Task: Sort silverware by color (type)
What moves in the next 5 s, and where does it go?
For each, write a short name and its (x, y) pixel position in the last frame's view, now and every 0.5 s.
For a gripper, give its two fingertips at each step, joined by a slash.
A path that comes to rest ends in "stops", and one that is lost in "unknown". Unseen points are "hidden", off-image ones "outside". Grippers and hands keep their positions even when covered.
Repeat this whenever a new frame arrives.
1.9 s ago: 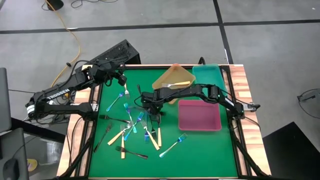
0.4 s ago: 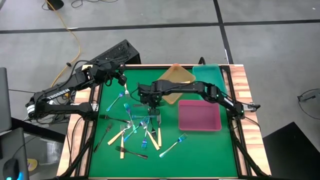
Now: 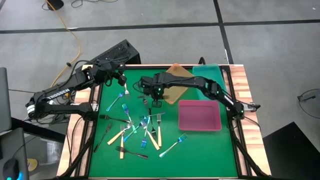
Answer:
black fork: (153, 97) (164, 76) (181, 58) (196, 54) (206, 65) (206, 77) (204, 83) stops
robot's right gripper: (156, 97)/(156, 96) (163, 76)/(163, 76) (183, 58)/(183, 58) (198, 55)/(198, 54) (207, 68)/(207, 68) (206, 80)/(206, 80) (204, 85)/(204, 85) (203, 88)/(204, 87) (203, 87)/(204, 87) (202, 86)/(204, 85) (200, 79)/(204, 78)

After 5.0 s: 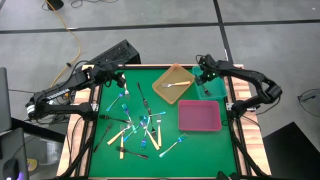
iridescent blue fork: (115, 102) (115, 102) (115, 102) (115, 102) (115, 102) (116, 102) (116, 102) (117, 102) (123, 90) (131, 82) (142, 82)
robot's left gripper: (120, 69)/(124, 72) (132, 89)/(133, 94) (131, 93)/(134, 98) (125, 93)/(128, 97) (122, 88)/(125, 91) (117, 94)/(120, 98) (117, 99)/(120, 102) (118, 100)/(118, 100) (125, 92)/(125, 92) (138, 79)/(138, 79) (143, 82)/(143, 82)
robot's right gripper: (200, 79)/(204, 78) (198, 78)/(200, 76) (195, 79)/(198, 77) (195, 78)/(198, 77) (193, 81)/(196, 79) (192, 82)/(195, 79) (191, 80)/(194, 78) (191, 80)/(194, 78) (190, 80)/(193, 77) (175, 79)/(176, 75) (166, 87)/(167, 83)

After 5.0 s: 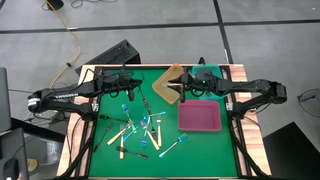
iridescent blue fork: (142, 82) (147, 83) (152, 83) (156, 82) (158, 82) (160, 82) (161, 82) (171, 80) (184, 88) (195, 105) (200, 118)
robot's left gripper: (143, 82)/(143, 82) (149, 81)/(149, 81) (153, 80)/(153, 80) (156, 80)/(156, 80) (159, 80)/(159, 80) (160, 80)/(160, 80) (160, 82)/(160, 82) (156, 83)/(158, 86) (147, 82)/(149, 85) (145, 86)/(146, 89) (146, 88)/(147, 91)
robot's right gripper: (166, 87)/(167, 83) (160, 83)/(163, 77) (157, 81)/(161, 74) (157, 81)/(161, 73) (156, 80)/(161, 72) (158, 77)/(161, 72) (160, 76)/(160, 76) (169, 75)/(169, 74) (186, 82)/(186, 82) (192, 107)/(192, 107) (191, 116)/(191, 116)

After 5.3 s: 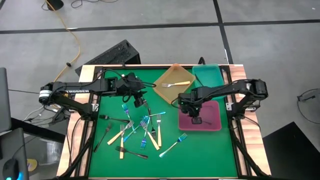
robot's left gripper: (145, 88)/(147, 91) (145, 88)/(146, 92) (145, 88)/(146, 92) (145, 88)/(146, 91) (145, 88)/(147, 91) (147, 87)/(148, 91) (141, 96)/(142, 99) (136, 101)/(138, 104) (128, 91)/(131, 93) (122, 83)/(125, 84) (120, 83)/(125, 84)
robot's right gripper: (191, 117)/(191, 117) (187, 117)/(187, 116) (187, 118)/(186, 115) (187, 119)/(187, 113) (185, 115)/(184, 110) (181, 107)/(181, 101) (173, 103)/(172, 97) (171, 107)/(170, 101) (169, 109)/(168, 103) stops

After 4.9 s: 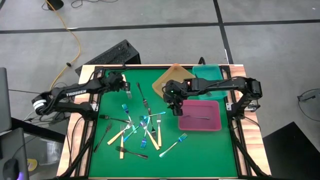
wooden-handled fork: (126, 87) (126, 87) (126, 87) (125, 87) (134, 79) (134, 81) (132, 87) (132, 89) (137, 89) (146, 89) (148, 88)
robot's left gripper: (121, 83)/(125, 84) (122, 84)/(126, 84) (124, 87)/(129, 88) (128, 88)/(128, 88) (137, 81)/(138, 81) (134, 83)/(134, 84) (133, 89)/(133, 89) (134, 89)/(134, 90) (136, 89)/(136, 90) (146, 89)/(146, 90) (149, 90)/(149, 90)
robot's right gripper: (167, 108)/(166, 102) (166, 108)/(165, 102) (166, 108)/(165, 102) (165, 108)/(165, 102) (159, 104)/(158, 98) (144, 94)/(143, 86) (143, 91)/(142, 84) (142, 93)/(142, 84) (142, 90)/(142, 79) (142, 91)/(142, 80) (142, 88)/(142, 86)

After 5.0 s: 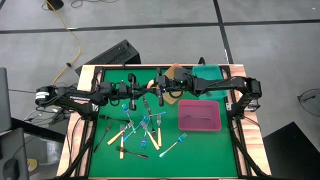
wooden-handled fork: (148, 88) (149, 86) (156, 82) (164, 81) (172, 87) (173, 89) (174, 90) stops
robot's left gripper: (149, 90)/(149, 90) (150, 87)/(150, 90) (148, 86)/(150, 91) (146, 87)/(148, 91) (146, 86)/(148, 90) (145, 86)/(147, 90) (145, 85)/(147, 90) (145, 86)/(147, 90) (141, 88)/(143, 93) stops
robot's right gripper: (142, 88)/(142, 86) (143, 87)/(143, 85) (147, 82)/(147, 79) (163, 76)/(163, 74) (169, 84)/(168, 82) (171, 91)/(171, 89) (173, 94)/(172, 90) (171, 93)/(170, 88) (170, 88)/(168, 83) (185, 87)/(184, 81) (192, 88)/(193, 83)

